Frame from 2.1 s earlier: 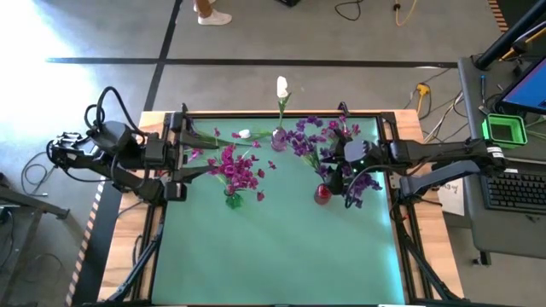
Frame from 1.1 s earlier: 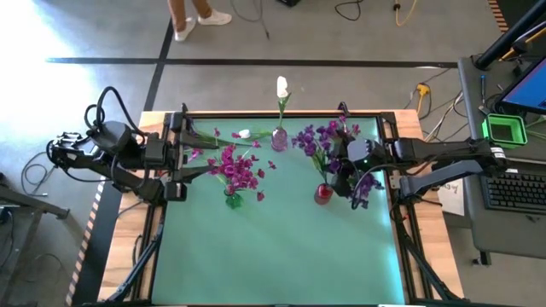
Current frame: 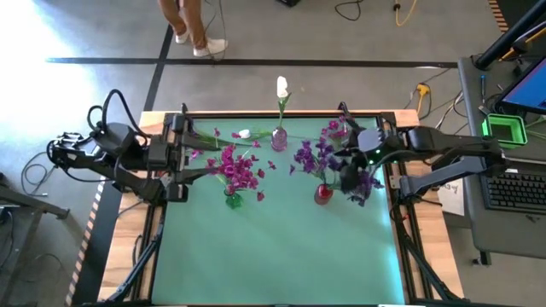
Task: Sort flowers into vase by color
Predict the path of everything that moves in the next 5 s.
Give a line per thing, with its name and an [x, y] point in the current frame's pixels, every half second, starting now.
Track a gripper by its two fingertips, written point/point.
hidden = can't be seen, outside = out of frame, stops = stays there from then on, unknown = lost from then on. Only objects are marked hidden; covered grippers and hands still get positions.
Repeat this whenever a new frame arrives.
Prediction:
purple flower bunch: [315, 162] [315, 167] [314, 169] [320, 171] stops
robot's left gripper: [221, 151]/[220, 168] [224, 153]/[223, 169] [225, 154]/[224, 170] [226, 155]/[225, 171] [226, 149]/[227, 165] [215, 134]/[221, 146] stops
robot's right gripper: [329, 167]/[333, 156] [330, 137]/[335, 125] [295, 160]/[298, 146] [298, 166]/[301, 153] [306, 132]/[312, 119] [327, 106]/[337, 96] [345, 107]/[357, 101] [342, 137]/[356, 131] [340, 152]/[353, 147] [339, 158]/[351, 153] [341, 158]/[349, 155]

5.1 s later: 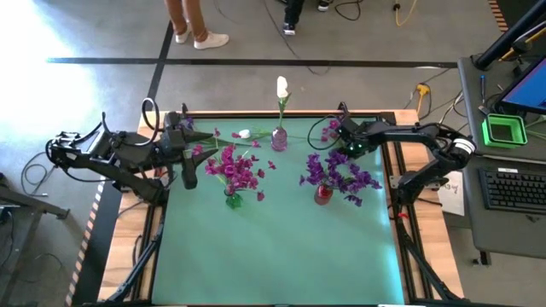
magenta flower bunch: [341, 139] [340, 131] [334, 87] [328, 42] [293, 72] [236, 127] [220, 143] [219, 144] [206, 148] [146, 125] [174, 142]
robot's left gripper: [214, 136]/[218, 149] [214, 136]/[218, 149] [215, 137]/[217, 152] [234, 157]/[235, 172] [233, 156]/[235, 171] [244, 148]/[246, 163] [246, 145]/[248, 165] [247, 154]/[247, 155] [231, 161]/[231, 161] [177, 146]/[176, 147] [197, 166]/[197, 166]
robot's right gripper: [342, 157]/[348, 155] [345, 152]/[345, 152] [351, 100]/[352, 100] [329, 80]/[329, 80] [297, 109]/[297, 108] [255, 149]/[255, 148] [242, 162]/[242, 161] [243, 163]/[242, 156] [257, 158]/[256, 145] [266, 152]/[266, 139] [264, 155]/[264, 141]

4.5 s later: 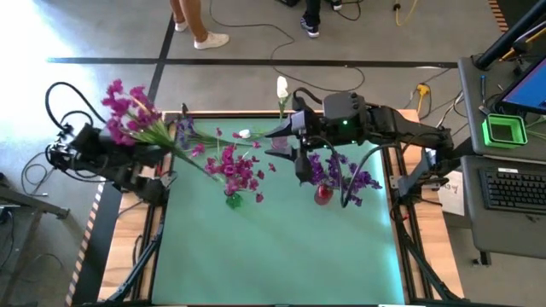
magenta flower bunch: [146, 125] [174, 142] [203, 159] [202, 163] [203, 165] [205, 166] [209, 168] [215, 173] stops
robot's left gripper: [177, 146]/[176, 147] [197, 166]/[197, 166] [216, 175]/[216, 175] [214, 178]/[214, 178] [217, 176]/[217, 176] [218, 175]/[218, 175] [221, 179]/[221, 179] [224, 183]/[224, 183] [227, 183]/[227, 183] [225, 180]/[228, 188] [224, 180]/[228, 193]

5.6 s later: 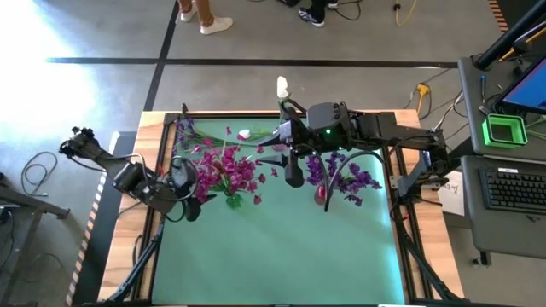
robot's left gripper: [211, 179]/[216, 195] [195, 173]/[201, 188] [189, 174]/[195, 189] stops
robot's right gripper: [261, 160]/[260, 147] [274, 122]/[279, 111] [298, 88]/[304, 79] [309, 90]/[314, 83] [314, 110]/[318, 102] [310, 110]/[314, 103] [309, 122]/[314, 116] [305, 135]/[308, 129] [302, 140]/[305, 134] [304, 138]/[304, 137] [306, 134]/[306, 134]

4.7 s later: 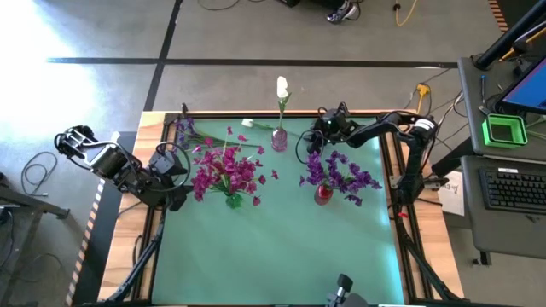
white tulip: [273, 129] [282, 127] [298, 132] [300, 137] [300, 139] [299, 139] [305, 125] [314, 101] [324, 78] [338, 63] [354, 55]
robot's left gripper: [189, 172]/[197, 187] [189, 172]/[197, 187] [189, 172]/[197, 187] [189, 172]/[197, 186] [189, 172]/[197, 186] [189, 172]/[197, 186] [190, 170]/[197, 184] [189, 163]/[197, 178] [196, 156]/[203, 173] [202, 157]/[209, 176] [209, 162]/[215, 181]
robot's right gripper: [304, 137]/[304, 137] [312, 134]/[312, 134] [330, 144]/[330, 144] [333, 146]/[335, 143] [308, 139]/[312, 132] [307, 144]/[311, 138] [311, 142]/[311, 141] [313, 124]/[313, 124] [328, 97]/[328, 97] [343, 77]/[343, 77] [349, 75]/[349, 75]

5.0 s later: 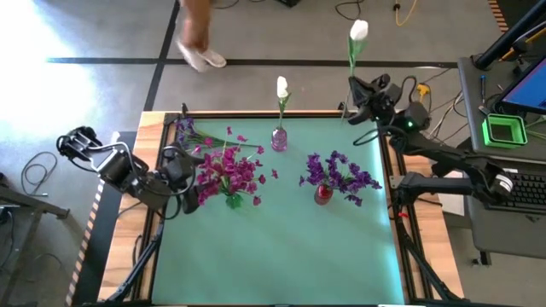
white tulip: [354, 55] [351, 61] [347, 67] [342, 72] [329, 74] [328, 69] [336, 51] [333, 48] [330, 59] [293, 91] [275, 106]
robot's left gripper: [209, 162]/[215, 181] [211, 164]/[218, 183] [211, 164]/[218, 183] [211, 161]/[219, 180] [212, 161]/[219, 180] [216, 162]/[222, 181] [215, 155]/[221, 177] [233, 164]/[233, 190] [257, 141]/[258, 166] [273, 120]/[273, 147] [275, 112]/[275, 141]
robot's right gripper: [349, 75]/[349, 75] [349, 83]/[349, 82] [353, 81]/[353, 80] [337, 89]/[337, 89] [322, 91]/[322, 91] [325, 89]/[325, 89] [330, 70]/[330, 70] [334, 65]/[334, 64] [327, 77]/[327, 77] [298, 103]/[298, 103] [278, 124]/[278, 124]

